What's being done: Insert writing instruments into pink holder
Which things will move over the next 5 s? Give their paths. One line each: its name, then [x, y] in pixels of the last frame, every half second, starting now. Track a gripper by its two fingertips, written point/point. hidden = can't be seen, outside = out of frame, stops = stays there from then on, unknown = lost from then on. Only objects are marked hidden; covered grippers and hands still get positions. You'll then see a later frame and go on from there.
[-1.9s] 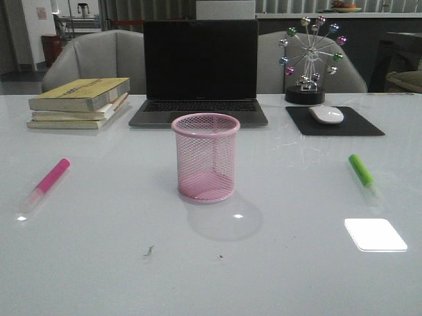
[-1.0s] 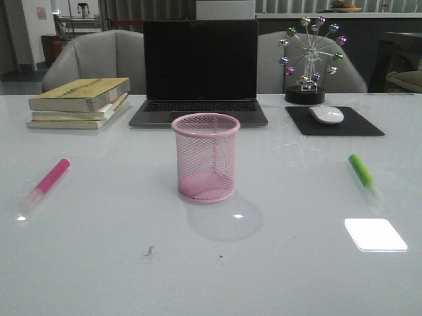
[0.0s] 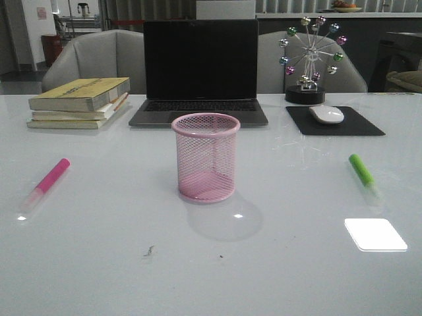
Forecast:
green highlighter pen: [366, 178] [366, 178] [366, 178] [366, 178] [366, 178] [366, 178] [367, 178] [363, 175] [331, 86] [263, 31] [215, 71]
robot's right gripper: outside outside outside outside [371, 110]/[407, 109] [348, 168]/[381, 167] [345, 183]/[377, 181] [349, 181]/[367, 180] [321, 89]/[338, 88] [231, 9]/[249, 9] [187, 77]/[204, 75]

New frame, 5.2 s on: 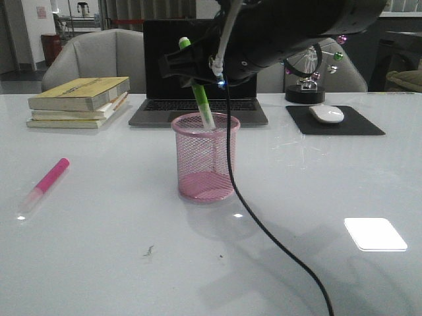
green highlighter pen: [198, 86] [200, 122] [202, 146] stops
robot's left gripper: outside outside outside outside outside outside/[6, 1] [32, 97]/[64, 97] [44, 151]/[74, 151] [45, 175]/[75, 176] [48, 179]/[77, 179] [59, 177]/[72, 178]
robot's right gripper: [186, 79]/[203, 77] [189, 104]/[213, 102] [245, 17]/[276, 15] outside outside outside outside outside outside outside outside

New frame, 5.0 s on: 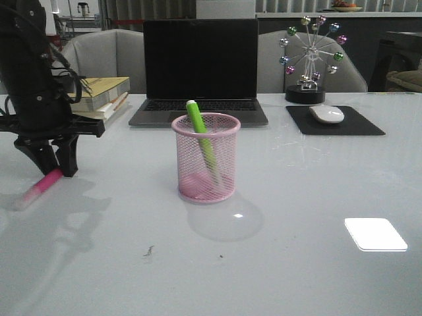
green highlighter pen: [206, 145] [206, 145] [206, 145] [206, 145] [206, 145] [203, 141] [198, 135] stops
pink highlighter pen: [42, 186] [75, 114] [135, 11] [179, 14] [201, 55] [208, 99] [215, 143] [211, 145] stops
robot's left gripper: [59, 177]/[72, 178] [86, 107]/[98, 107] outside outside [205, 27]/[219, 24] [211, 59]/[225, 57] [198, 44]/[228, 39] outside outside outside outside

